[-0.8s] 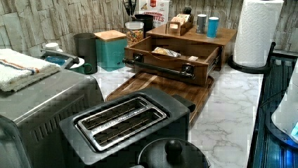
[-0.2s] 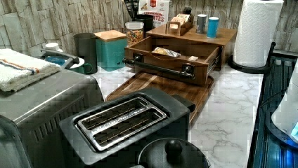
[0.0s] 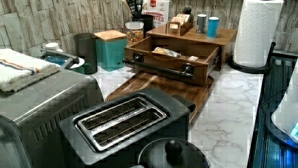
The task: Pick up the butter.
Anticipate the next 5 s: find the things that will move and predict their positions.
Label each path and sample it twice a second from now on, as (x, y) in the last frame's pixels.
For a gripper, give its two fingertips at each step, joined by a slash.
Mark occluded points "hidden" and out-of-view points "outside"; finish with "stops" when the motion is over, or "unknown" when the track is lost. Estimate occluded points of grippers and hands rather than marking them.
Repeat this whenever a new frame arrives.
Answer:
stick of butter: (188, 63) (188, 63) (188, 63) (188, 63) (188, 63) (188, 63) (188, 63) (188, 63) (188, 63) (189, 61) (194, 53)
black robot gripper: (133, 14)/(138, 13) (142, 14)/(148, 13) (158, 17)/(166, 17) (168, 23)/(185, 24) (170, 34)/(190, 35) (172, 44)/(192, 47) (176, 55)/(197, 58) (177, 60)/(198, 63) (179, 61)/(195, 64) (184, 60)/(192, 62) (190, 52)/(199, 53)

